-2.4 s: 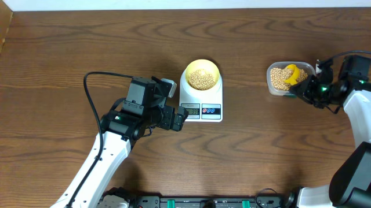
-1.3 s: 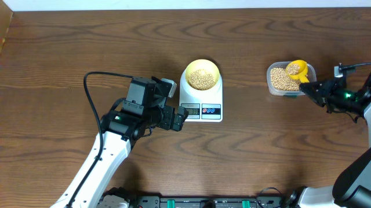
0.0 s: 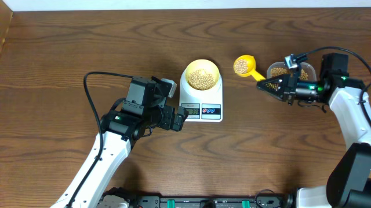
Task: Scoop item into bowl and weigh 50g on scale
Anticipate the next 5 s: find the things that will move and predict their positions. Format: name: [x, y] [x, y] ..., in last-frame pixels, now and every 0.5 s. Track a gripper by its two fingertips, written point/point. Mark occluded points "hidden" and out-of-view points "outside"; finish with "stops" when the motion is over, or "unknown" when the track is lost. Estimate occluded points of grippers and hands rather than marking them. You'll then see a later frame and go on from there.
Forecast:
yellow scoop: [248, 68] [233, 66] [225, 63] [222, 58] [222, 55] [223, 54] [224, 53] [222, 54] [220, 55] [217, 58] [209, 67]
robot's right gripper: [258, 85]/[258, 85] [244, 81]/[244, 81] [234, 80]/[234, 80] [234, 75]/[234, 75] [234, 72]/[234, 72] [235, 71]/[235, 71] [235, 70]/[235, 70] [234, 70]/[234, 70] [231, 70]/[231, 70] [225, 78]/[225, 78] [220, 83]/[220, 83]

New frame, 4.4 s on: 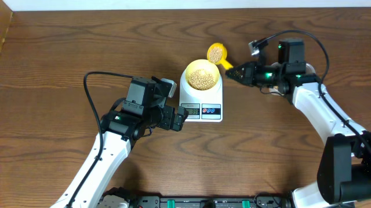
yellow scoop: [219, 55] [209, 67] [208, 68] stops
robot's right gripper: [226, 74]/[226, 74] [219, 83]/[219, 83] [222, 82]/[222, 82] [217, 84]/[217, 84] [218, 84]/[218, 84] [220, 84]/[220, 84] stops

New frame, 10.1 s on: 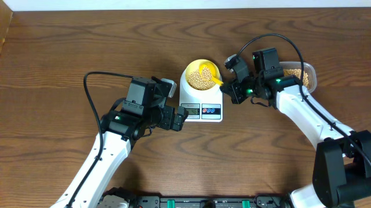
yellow scoop: [209, 73] [207, 72] [205, 70] [205, 70] [206, 68] [212, 63] [239, 53] [280, 56] [297, 70] [308, 69] [311, 69]
robot's right gripper: [222, 88]/[222, 88] [218, 90]/[218, 90] [217, 85]/[217, 85] [215, 86]/[215, 86] [217, 85]/[217, 85] [221, 78]/[221, 78] [246, 71]/[246, 71] [287, 75]/[287, 75] [301, 89]/[301, 89] [314, 91]/[314, 91] [310, 88]/[310, 88]

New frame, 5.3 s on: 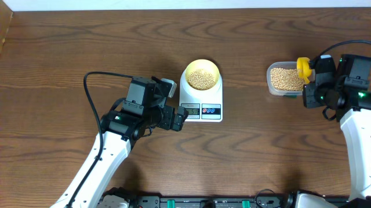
yellow scoop: [304, 69] [299, 66] [278, 31] [234, 45] [211, 54] [209, 58] [208, 66] [204, 69] [203, 71] stops
robot's right gripper: [308, 89]/[308, 89] [304, 86]/[304, 86] [280, 55]/[280, 55] [237, 63]/[237, 63] [222, 73]/[222, 73] [223, 77]/[223, 77] [222, 80]/[222, 80] [220, 83]/[220, 83] [215, 86]/[215, 86] stops

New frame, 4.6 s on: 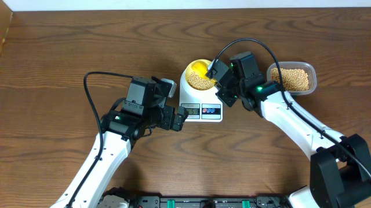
yellow scoop: [202, 72] [203, 73] [203, 75] [202, 77] [201, 77] [202, 76] [208, 71] [212, 63] [210, 54] [250, 46] [306, 54]
robot's right gripper: [217, 86]/[217, 86] [218, 88]/[218, 88] [219, 89]/[219, 89] [217, 90]/[217, 90] [214, 95]/[214, 95] [213, 93]/[213, 93] [222, 85]/[222, 85] [222, 80]/[222, 80] [222, 71]/[222, 71] [259, 68]/[259, 68] [308, 77]/[308, 77]

